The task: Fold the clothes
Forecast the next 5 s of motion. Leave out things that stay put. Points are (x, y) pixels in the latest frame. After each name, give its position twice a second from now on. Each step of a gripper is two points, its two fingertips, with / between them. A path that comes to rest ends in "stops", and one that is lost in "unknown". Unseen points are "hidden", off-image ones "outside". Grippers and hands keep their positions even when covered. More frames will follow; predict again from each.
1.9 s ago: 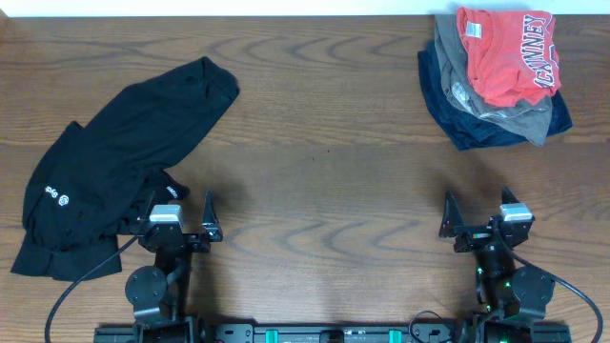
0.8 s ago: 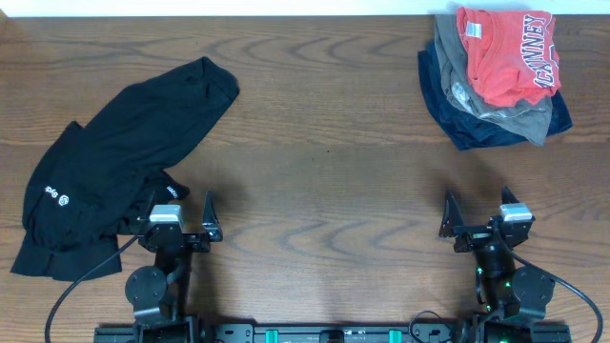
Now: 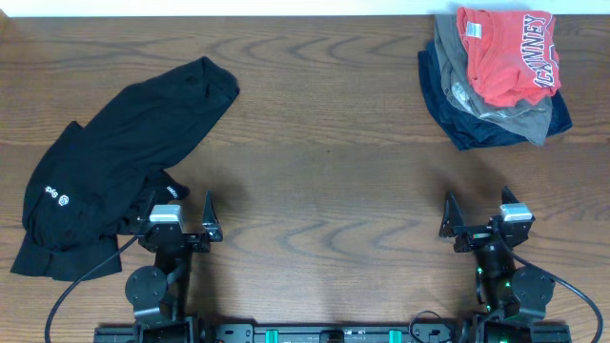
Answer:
black shirt with white logo: (112, 164) (112, 164) (112, 164) (112, 164) (112, 164) (112, 164) (112, 164) (122, 164) (172, 164) (213, 166) (241, 140)
robot's left gripper: (158, 192)/(209, 192) (158, 192)/(209, 192) (158, 191)/(209, 191) (158, 188)/(208, 186) (156, 171)/(205, 168) (166, 176)/(210, 172) (168, 189)/(195, 184) (176, 191)/(178, 191) (205, 142)/(206, 142) (208, 131)/(209, 131) (237, 44)/(238, 44)
robot's right gripper: (449, 191)/(501, 188) (452, 190)/(504, 187) (455, 186)/(509, 182) (456, 179)/(512, 171) (446, 120)/(494, 107) (415, 96)/(450, 86) (410, 107)/(439, 102) (397, 108)/(418, 103) (401, 104)/(413, 101) (364, 109)/(378, 105) (341, 115)/(355, 110)

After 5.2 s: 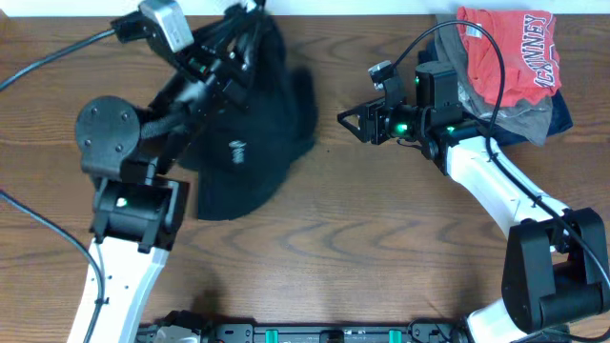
black shirt with white logo: (253, 129) (303, 119) (284, 145) (292, 153) (297, 160) (298, 162) (301, 164) (313, 168) (325, 168) (332, 149) (346, 121)
robot's left gripper: (257, 6)/(259, 6) outside outside (315, 34)/(316, 34) (343, 64)/(344, 64) (347, 72)/(348, 73) (287, 72)/(314, 76) (242, 59)/(270, 63) (216, 55)/(244, 58) (205, 60)/(233, 60) (182, 70)/(211, 70)
robot's right gripper: (339, 117)/(353, 111) (337, 120)/(354, 110) (335, 122)/(349, 108) (338, 114)/(354, 90) (334, 101)/(349, 77) (341, 79)/(341, 79) (371, 77)/(371, 77) (377, 98)/(377, 98) (344, 106)/(344, 106) (346, 24)/(346, 24) outside

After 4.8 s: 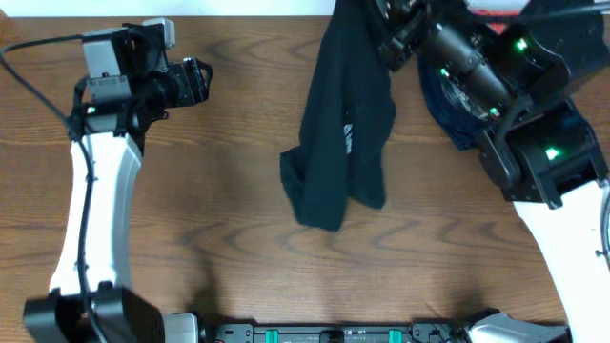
black shirt with white logo: (345, 122) (348, 119) (392, 134) (401, 143) (400, 145) (399, 145) (386, 143) (354, 138) (327, 141) (318, 173) (316, 179)
robot's left gripper: (182, 71)/(210, 69) (193, 78)/(221, 78) (231, 95)/(256, 97) (280, 96)/(306, 107) (288, 116)/(315, 126) (309, 126)/(313, 128) (275, 78)/(276, 78) (197, 56)/(198, 56) (202, 131)/(203, 131) (205, 193)/(217, 191) (200, 166)/(212, 165)
robot's right gripper: outside (382, 7)/(382, 7) (489, 48)/(489, 48) (473, 62)/(473, 62) (472, 62)/(472, 62) (471, 63)/(471, 63) (470, 63)/(470, 63) (474, 57)/(474, 57) (465, 86)/(465, 86) (429, 140)/(429, 140) (428, 132)/(428, 132)

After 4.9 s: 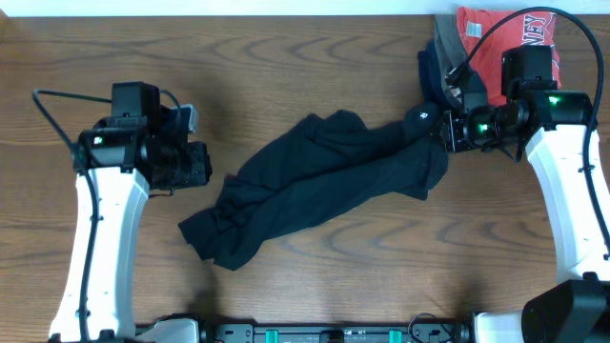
black shirt with white logo: (316, 179) (316, 179) (316, 179) (316, 179) (318, 171) (319, 161) (318, 163) stops
robot's left gripper: (198, 169)/(210, 168) (217, 173)/(237, 175) (224, 181)/(245, 186) (236, 184)/(237, 184) (227, 161)/(228, 161) (214, 145)/(219, 147) (219, 155)/(227, 156) (221, 130)/(243, 136) (233, 135)/(254, 142) (230, 127)/(251, 134) (228, 131)/(250, 138)
robot's right gripper: (428, 133)/(428, 133) (429, 130)/(429, 130) (429, 128)/(429, 128) (429, 126)/(429, 126) (428, 126)/(429, 126) (428, 126)/(429, 126) stops

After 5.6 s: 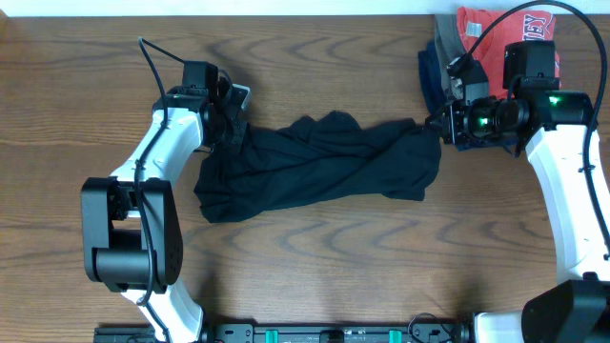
black shirt with white logo: (315, 166) (315, 166) (303, 147) (285, 150) (281, 152) (285, 143) (289, 133) (281, 156) (278, 166) stops
robot's left gripper: (232, 135)/(247, 139) (239, 135)/(240, 135) (204, 91)/(205, 91) (199, 96)/(200, 96) (200, 100)/(201, 100) (200, 102)/(201, 102) (188, 90)/(189, 90) (184, 127)/(185, 127) (172, 127)/(174, 127) stops
robot's right gripper: (427, 121)/(430, 121) (428, 121)/(430, 121) (420, 120)/(436, 118) (391, 135)/(408, 134) (384, 140)/(396, 140) (374, 139)/(374, 139) (422, 72)/(422, 72) (388, 150)/(388, 150) (379, 207)/(379, 207) (374, 212)/(387, 208) (375, 173)/(396, 166)

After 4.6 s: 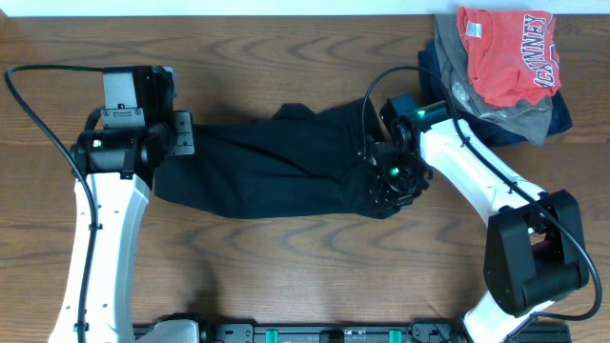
black shirt with white logo: (280, 167) (280, 167) (281, 164) (288, 152) (294, 140) (292, 125) (282, 106) (286, 90) (234, 160) (240, 164) (240, 164)
robot's left gripper: (174, 126)/(175, 126) (174, 125)/(175, 125) (174, 125)/(175, 125) (173, 123)/(175, 123) (173, 118)/(174, 118) (159, 84)/(160, 83) (129, 39)/(131, 39) (123, 37)/(125, 37) (150, 93)/(152, 92) (158, 97)/(160, 97) (158, 97)/(160, 97)
robot's right gripper: (372, 206)/(386, 202) (373, 168)/(395, 161) (378, 177)/(386, 174) (381, 161)/(381, 161) (418, 85)/(418, 85) (446, 72)/(446, 72) (459, 44)/(459, 44) (495, 39)/(495, 39) (491, 50)/(491, 50) (441, 78)/(455, 75) (360, 137)/(383, 132)

